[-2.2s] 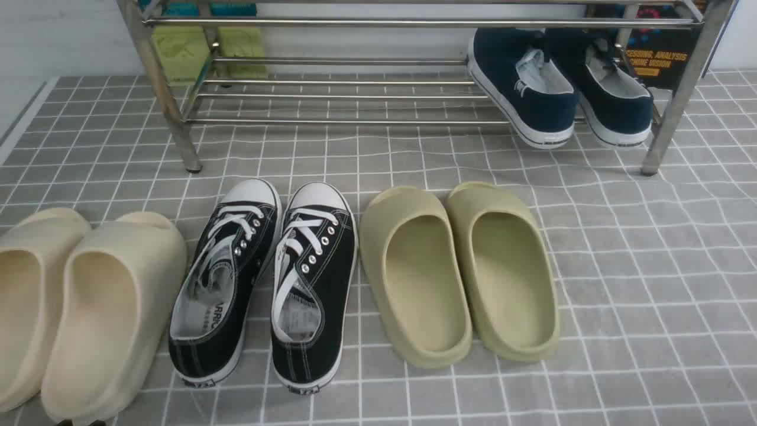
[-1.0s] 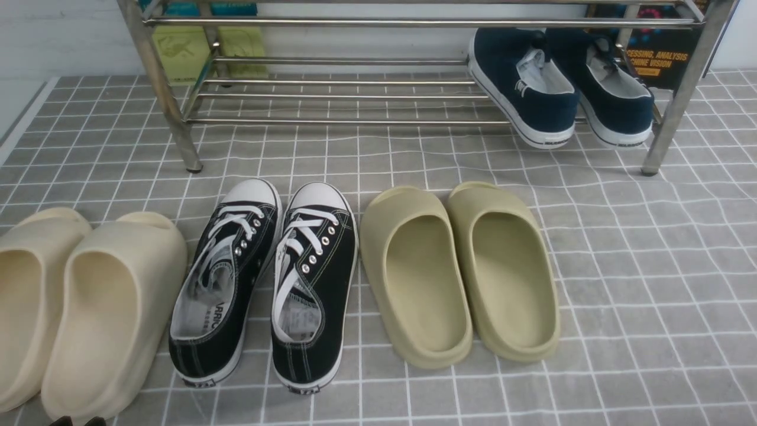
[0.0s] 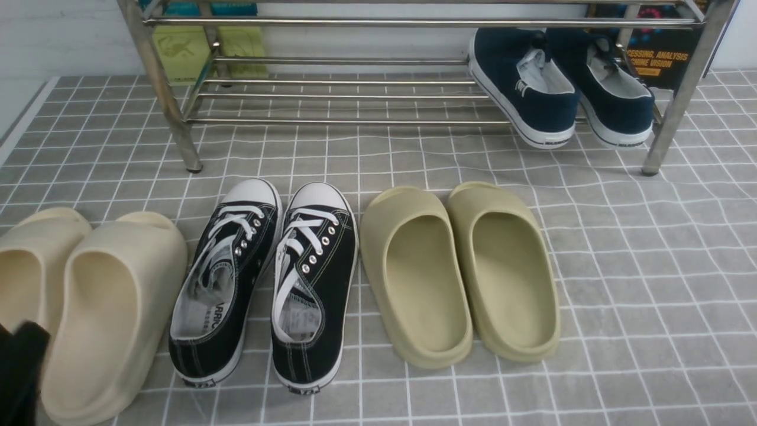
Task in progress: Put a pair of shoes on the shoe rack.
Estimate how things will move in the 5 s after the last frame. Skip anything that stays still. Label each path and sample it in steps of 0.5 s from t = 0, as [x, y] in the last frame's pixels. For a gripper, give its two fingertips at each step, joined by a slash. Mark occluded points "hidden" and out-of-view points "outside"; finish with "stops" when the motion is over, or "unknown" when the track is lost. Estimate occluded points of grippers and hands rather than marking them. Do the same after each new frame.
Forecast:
black canvas sneaker with white laces: [225, 282] [225, 282] [225, 282] [225, 282] [222, 278] [225, 259] [250, 174] [274, 89] [280, 88] stops
robot's left gripper: outside/[21, 336] outside [102, 251]/[102, 251] [183, 282]/[183, 282] [178, 294]/[210, 289] [187, 256]/[187, 256] [221, 140]/[221, 140] [254, 86]/[254, 86] [239, 59]/[269, 49] [210, 93]/[221, 92] [254, 119]/[254, 119]

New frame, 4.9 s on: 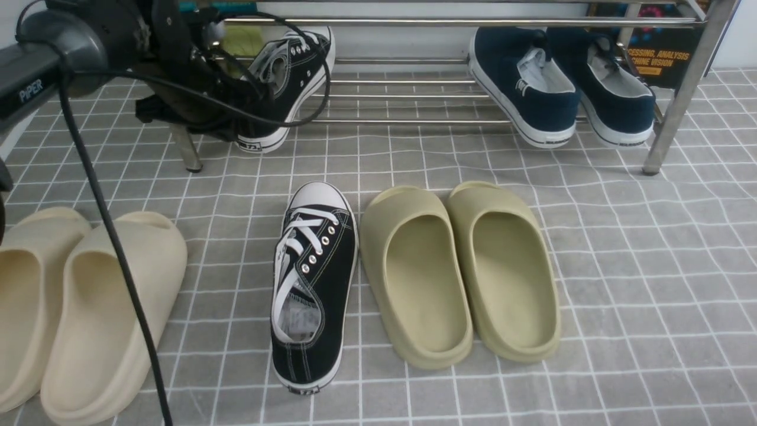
black canvas sneaker with white laces: [313, 288] [313, 288] [313, 288] [313, 288] [313, 280] [324, 221] [357, 99] [362, 102] [358, 105] [354, 109] [357, 92]
robot's left gripper: [249, 126]/[250, 126] [263, 136]/[264, 136] [275, 196]/[276, 196] [259, 252]/[295, 240] [290, 290]/[306, 284] [314, 190]/[318, 188] [352, 96]/[355, 95] [359, 99]/[362, 97] [367, 97]/[370, 96] [354, 106]/[358, 106] [352, 68]/[372, 65]

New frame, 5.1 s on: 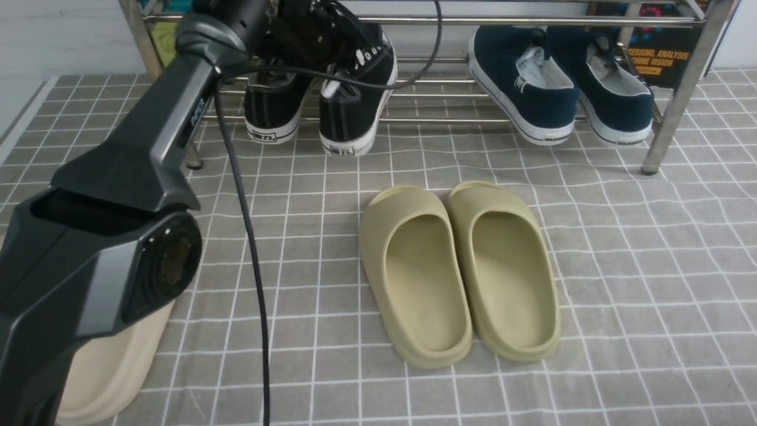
robot's left gripper: [347, 63]/[373, 58] [357, 14]/[365, 13] [363, 171]/[363, 170] [367, 132]/[367, 132] [363, 133]/[363, 133] [292, 123]/[292, 123] [314, 116]/[314, 116] [373, 118]/[373, 118] [337, 77]/[337, 77] outside [70, 333]/[70, 333]

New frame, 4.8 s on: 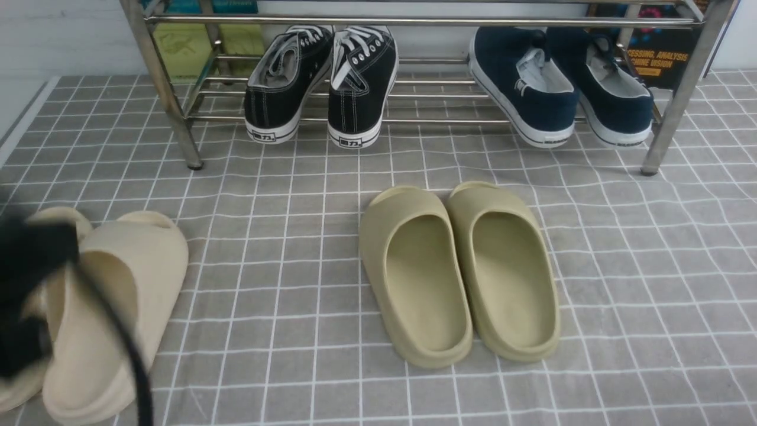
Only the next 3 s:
robot's left gripper: [73, 236]/[73, 236] [83, 392]/[83, 392] [56, 383]/[56, 383] outside stops

